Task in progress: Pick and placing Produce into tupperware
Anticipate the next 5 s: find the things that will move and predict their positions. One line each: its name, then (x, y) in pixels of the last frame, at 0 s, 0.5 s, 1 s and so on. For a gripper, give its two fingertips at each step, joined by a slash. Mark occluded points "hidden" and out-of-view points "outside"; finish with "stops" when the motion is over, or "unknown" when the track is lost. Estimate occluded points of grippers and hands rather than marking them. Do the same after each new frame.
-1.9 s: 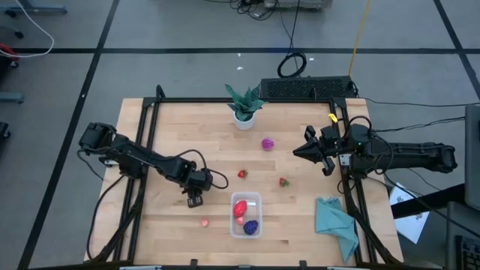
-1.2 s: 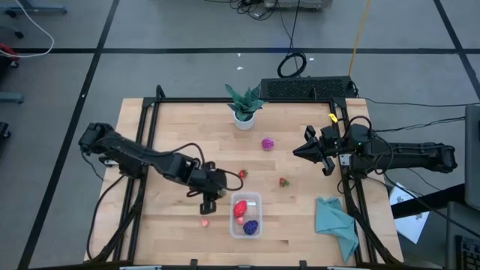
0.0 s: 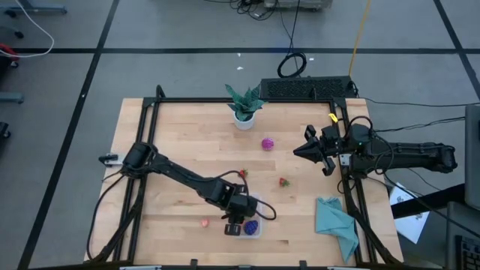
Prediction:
robot's left gripper: (244, 213)/(243, 219) (244, 216)/(243, 222) (244, 218)/(243, 225) (243, 220)/(242, 226) (244, 216)/(243, 225) (244, 214)/(243, 225) (237, 209)/(236, 219) (230, 195)/(230, 205) (219, 189)/(219, 199) (205, 197)/(207, 206) (203, 214)/(207, 222)

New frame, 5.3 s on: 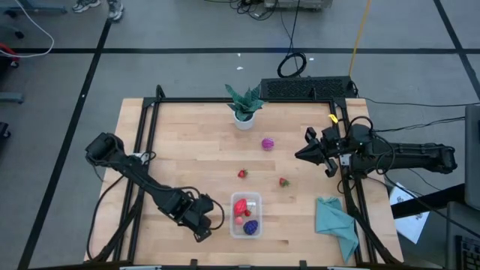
robot's left gripper: (202, 216)/(206, 224) (203, 214)/(207, 222) (202, 216)/(205, 225) (201, 221)/(205, 229) (204, 216)/(207, 225) (202, 217)/(206, 225) (202, 217)/(205, 226) (202, 219)/(205, 224) (205, 221)/(207, 226) (208, 215)/(210, 220) (223, 206)/(224, 213)

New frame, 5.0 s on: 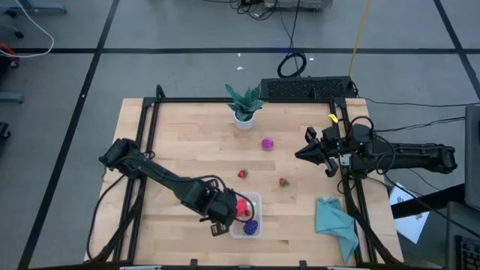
robot's left gripper: (223, 206)/(224, 213) (241, 206)/(241, 213) (250, 212)/(250, 218) (255, 212)/(255, 218) (255, 209)/(255, 215) (255, 208)/(255, 214) (255, 208)/(256, 214) (255, 208)/(255, 214) (255, 206)/(255, 214) (254, 204)/(255, 215) (245, 196)/(245, 206)

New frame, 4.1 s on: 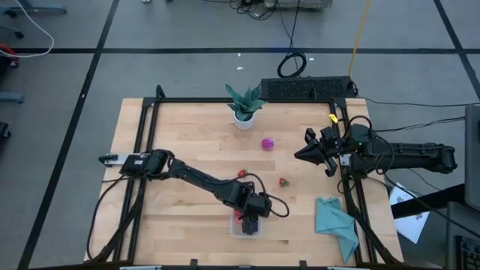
robot's left gripper: (255, 206)/(255, 215) (253, 203)/(254, 214) (240, 191)/(240, 201) (222, 176)/(223, 185) (213, 166)/(215, 175) (198, 160)/(201, 168) stops
robot's right gripper: (296, 155)/(296, 155) (296, 155)/(296, 155) (296, 155)/(296, 155) (295, 160)/(295, 160) (295, 159)/(295, 159) (283, 145)/(283, 145) (273, 143)/(273, 143) (273, 141)/(275, 135) (274, 141)/(276, 133) (269, 138)/(272, 129) (267, 141)/(270, 133)

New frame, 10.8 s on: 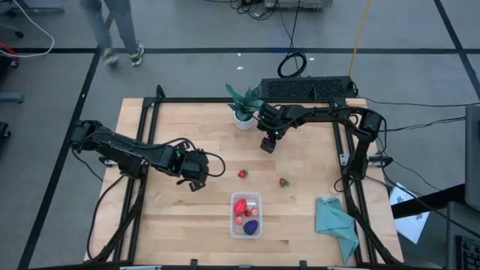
magenta toy berry: hidden hidden hidden (264, 164) (256, 183) (251, 198) hidden hidden hidden hidden hidden
robot's right gripper: (264, 145)/(268, 139) (264, 147)/(268, 142) (264, 146)/(267, 140) (261, 168)/(262, 160) (255, 188)/(254, 178) (250, 204)/(248, 193) (248, 209)/(245, 199) (246, 212)/(244, 202) (250, 213)/(247, 203) stops

